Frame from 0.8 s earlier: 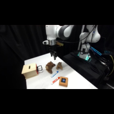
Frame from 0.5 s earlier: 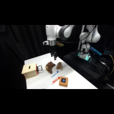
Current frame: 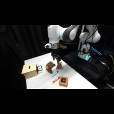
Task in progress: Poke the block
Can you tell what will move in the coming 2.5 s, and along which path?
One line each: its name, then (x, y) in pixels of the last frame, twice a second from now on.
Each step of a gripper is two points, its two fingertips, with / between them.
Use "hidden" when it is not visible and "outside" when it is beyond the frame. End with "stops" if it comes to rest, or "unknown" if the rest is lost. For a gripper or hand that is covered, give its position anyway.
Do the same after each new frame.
black robot gripper: (54, 60)/(58, 63) (57, 65)/(60, 68) (59, 71)/(61, 73) (62, 77)/(63, 77) (64, 80)/(64, 80) (64, 80)/(65, 80)

